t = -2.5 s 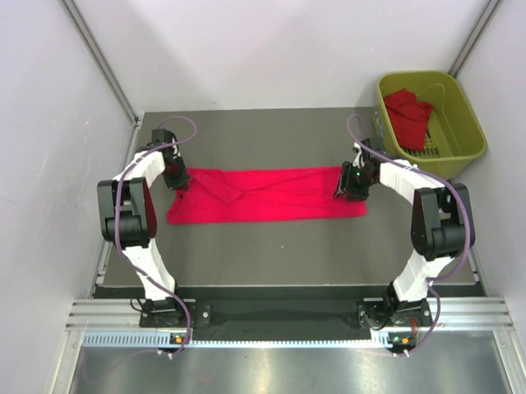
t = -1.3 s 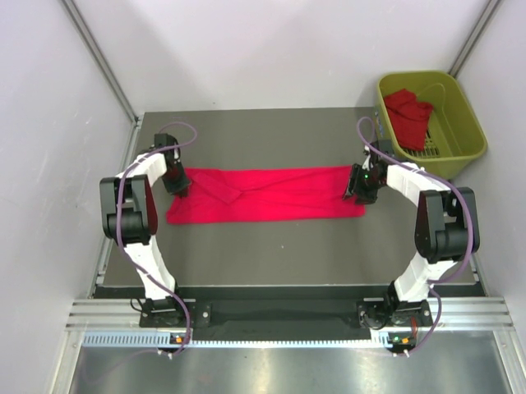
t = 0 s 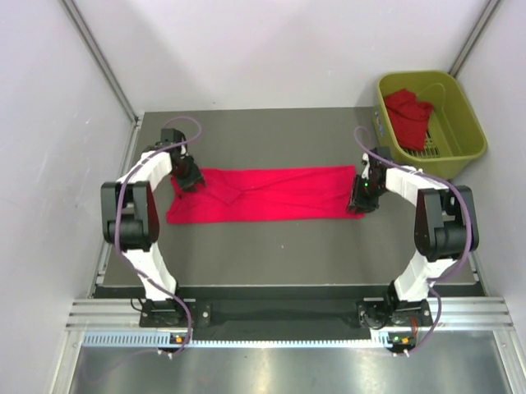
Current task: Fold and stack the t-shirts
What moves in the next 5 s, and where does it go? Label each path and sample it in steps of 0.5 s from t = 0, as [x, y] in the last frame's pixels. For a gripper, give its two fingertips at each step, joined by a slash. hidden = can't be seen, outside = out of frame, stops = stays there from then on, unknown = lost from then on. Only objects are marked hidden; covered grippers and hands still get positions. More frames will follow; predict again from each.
bright red t-shirt: [266, 195] [266, 194] [266, 192] [266, 190] [253, 174] [251, 173] [254, 179] [265, 205] [268, 216] [269, 213] [265, 199]
robot's left gripper: [197, 190]/[205, 186] [168, 232]/[177, 218] [177, 233]/[183, 220] [180, 189]/[180, 189] [175, 142]/[175, 142] [160, 169]/[169, 158] [192, 197]/[199, 189] [190, 188]/[202, 175] [208, 162]/[218, 151] [229, 145]/[229, 145] [228, 129]/[233, 123]
robot's right gripper: [349, 211]/[356, 213] [333, 192]/[348, 194] [323, 200]/[337, 201] [322, 200]/[337, 201] [324, 181]/[339, 183] [319, 187]/[328, 187] [327, 202]/[327, 202] [322, 263]/[323, 263] [300, 270]/[310, 268] [312, 240]/[326, 240] [309, 234]/[323, 236]

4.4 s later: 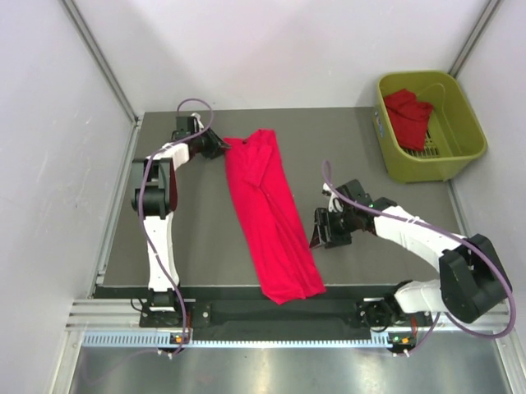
bright red t-shirt: [270, 217] [265, 200] stops
robot's left gripper: [227, 150]/[229, 147] [232, 129]/[232, 129] [213, 151]/[222, 146] [234, 240]/[244, 236] [215, 241]/[224, 237] [203, 244]/[211, 239] [202, 247]/[211, 242] [207, 261]/[224, 252] [227, 270]/[241, 260] [236, 278]/[246, 270] [242, 278]/[247, 274]
robot's right gripper: [311, 246]/[325, 246] [312, 237]/[325, 238] [304, 247]/[314, 249] [302, 265]/[311, 266] [261, 256]/[266, 255] [246, 281]/[246, 281] [242, 277]/[242, 277] [242, 281]/[242, 281] [280, 234]/[286, 233] [306, 266]/[312, 267] [303, 267]/[309, 268]

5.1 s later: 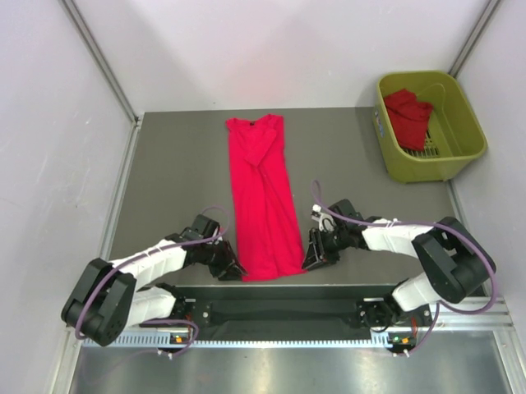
bright red t-shirt: [265, 199] [264, 201] [264, 202] [264, 193] [264, 179] stops
robot's left gripper: [242, 278]/[247, 274] [243, 276]/[243, 276] [234, 283]/[234, 283] [241, 241]/[241, 241] [238, 182]/[238, 182] [241, 177]/[241, 177] [226, 155]/[234, 149] [257, 200]/[262, 196] [258, 179]/[262, 175] [227, 160]/[235, 154] [230, 232]/[238, 219]
robot's right gripper: [302, 267]/[308, 267] [304, 273]/[304, 273] [297, 293]/[297, 293] [296, 247]/[296, 247] [293, 187]/[293, 187] [292, 183]/[292, 183] [302, 152]/[307, 157] [289, 200]/[293, 201] [275, 179]/[278, 179] [289, 160]/[299, 164] [297, 224]/[308, 232]

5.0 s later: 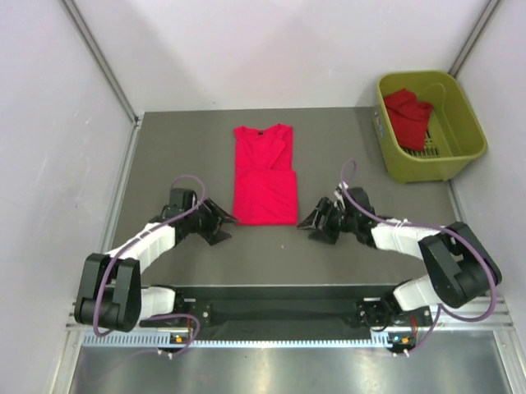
bright red t-shirt: [265, 176] [265, 176] [265, 176] [264, 177] [262, 188] [264, 209] [265, 213] [265, 199] [266, 189] [267, 187] [266, 183]
robot's left gripper: [231, 234]/[239, 221] [235, 235]/[239, 224] [237, 230]/[240, 221] [235, 224]/[235, 224] [234, 239]/[234, 239] [229, 252]/[229, 252] [225, 251]/[225, 251] [237, 186]/[237, 186] [244, 158]/[244, 158] [246, 156]/[246, 156] [245, 154]/[245, 153]
robot's right gripper: [298, 226]/[308, 235] [293, 221]/[298, 231] [292, 218]/[297, 228] [292, 224]/[292, 224] [293, 231]/[293, 231] [291, 262]/[291, 262] [294, 260]/[294, 260] [295, 195]/[295, 195] [298, 170]/[298, 170] [299, 165]/[299, 165] [298, 163]/[299, 163]

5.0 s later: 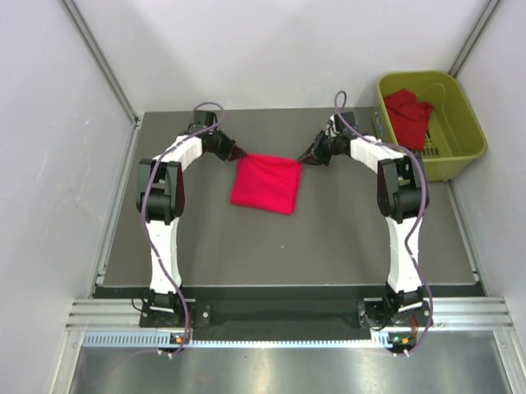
robot's left gripper: [244, 154]/[245, 153] [234, 153]/[241, 146] [258, 168]/[261, 163] [241, 157]/[246, 151] [255, 187]/[258, 183] [241, 191]/[246, 185] [264, 199]/[268, 195] [250, 196]/[259, 190] [229, 162]/[245, 159] [237, 166]/[250, 163] [246, 167]/[246, 167]
robot's right gripper: [298, 161]/[299, 162] [304, 153]/[311, 157] [279, 170]/[280, 172] [291, 148]/[293, 151] [264, 193]/[265, 194] [282, 198]/[283, 199] [276, 202]/[277, 203] [293, 213]/[294, 214] [310, 229]/[312, 230] [317, 237]/[319, 238] [316, 239]/[319, 240]

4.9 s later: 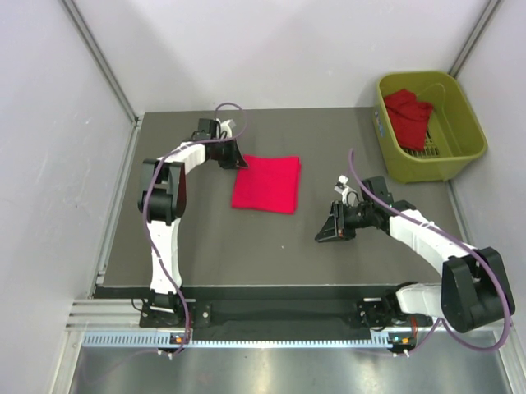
bright red t-shirt: [266, 185] [241, 172] [199, 150] [187, 139] [177, 133] [178, 132] [178, 131] [172, 130] stops
robot's left gripper: [247, 167]/[247, 167] [216, 158]/[216, 158] [177, 135]/[177, 135] [161, 120]/[161, 120] [153, 118]/[153, 118] [156, 116]/[156, 116] [156, 114]/[156, 114] [147, 116]/[147, 116] [148, 114]/[148, 114] [136, 109]/[159, 112] [190, 130]/[215, 128]
robot's right gripper: [316, 238]/[318, 239] [316, 239]/[318, 240] [313, 231]/[315, 232] [307, 223]/[309, 224] [300, 217]/[302, 218] [299, 220]/[301, 221] [298, 218]/[300, 219] [297, 218]/[299, 219] [297, 218]/[299, 219] [296, 218]/[298, 219] [306, 224]/[309, 225]

